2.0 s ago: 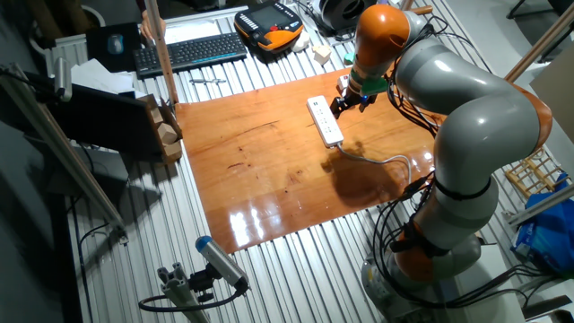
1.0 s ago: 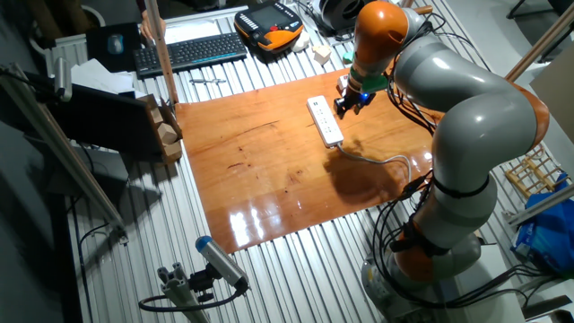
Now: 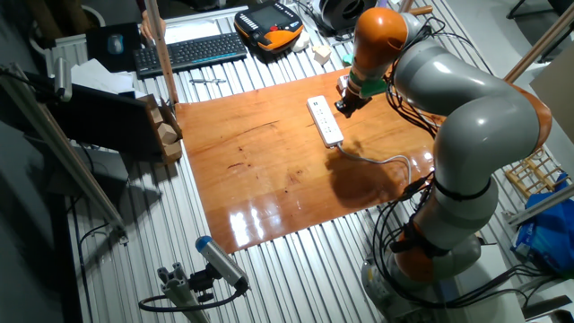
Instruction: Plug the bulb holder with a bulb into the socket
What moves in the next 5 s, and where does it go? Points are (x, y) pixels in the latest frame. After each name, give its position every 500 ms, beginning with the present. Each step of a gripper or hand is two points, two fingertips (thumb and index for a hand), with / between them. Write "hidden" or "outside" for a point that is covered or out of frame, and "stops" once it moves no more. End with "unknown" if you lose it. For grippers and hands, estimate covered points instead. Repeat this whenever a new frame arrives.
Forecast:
human hand: (160, 38)/(152, 44) (160, 38)/(152, 44) (170, 26)/(166, 34) stops
gripper: (347, 116)/(347, 116) (345, 112)/(345, 112) (346, 108)/(346, 108) (346, 109)/(346, 109) (344, 107)/(344, 107) (348, 103)/(348, 103) (352, 102)/(352, 102) (352, 103)/(352, 103) (352, 102)/(352, 102) (352, 101)/(352, 101) (352, 97)/(352, 97)

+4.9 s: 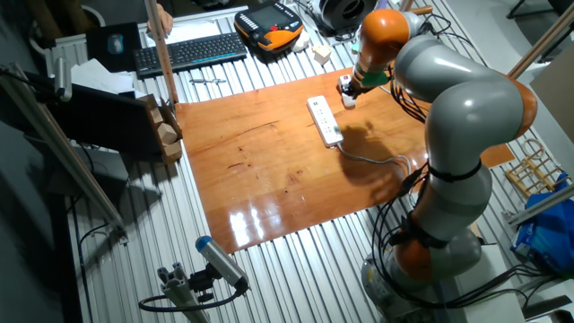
gripper: (352, 98)/(352, 98) (354, 95)/(354, 95) (354, 92)/(354, 92) (354, 88)/(354, 88) (353, 87)/(353, 87) (352, 86)/(352, 86) (352, 86)/(352, 86) (352, 86)/(352, 86) (352, 86)/(352, 86) (351, 82)/(351, 82) (351, 79)/(351, 79)

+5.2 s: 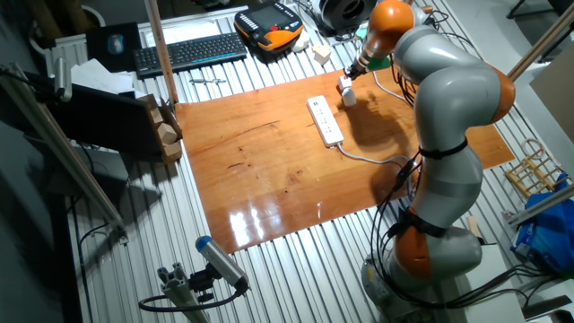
gripper: (351, 79)/(351, 79) (349, 78)/(349, 78) (347, 77)/(347, 77) (347, 77)/(348, 77) (345, 78)/(351, 77) (342, 79)/(357, 75) (342, 80)/(357, 76) stops

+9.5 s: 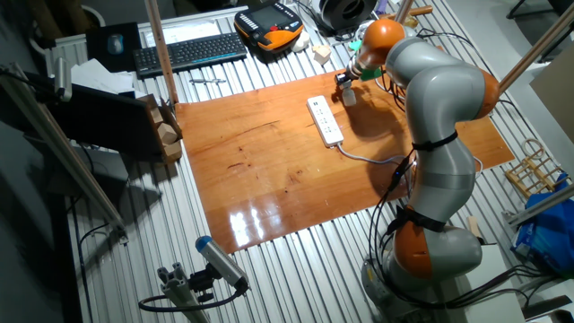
white bulb holder with bulb: (347, 92) (348, 91) (348, 90) (350, 87) (349, 86) (342, 90) (335, 94) stops

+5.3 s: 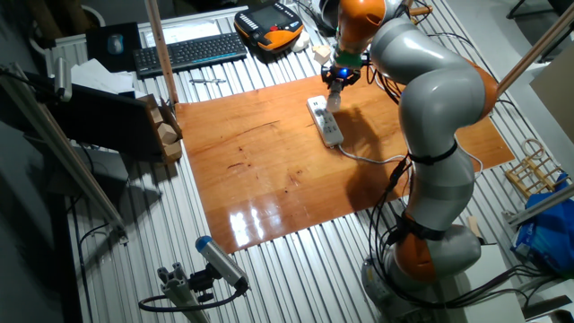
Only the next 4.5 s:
white bulb holder with bulb: (335, 97) (334, 99) (330, 100) (326, 102) (322, 103) (320, 105) (318, 106) (315, 107) (313, 105) (311, 104)
gripper: (329, 88)/(340, 89) (329, 90)/(340, 92) (324, 95)/(334, 98) (320, 97)/(331, 100) (320, 96)/(331, 100) (320, 97)/(330, 101) (319, 97)/(329, 102) (319, 98)/(328, 105) stops

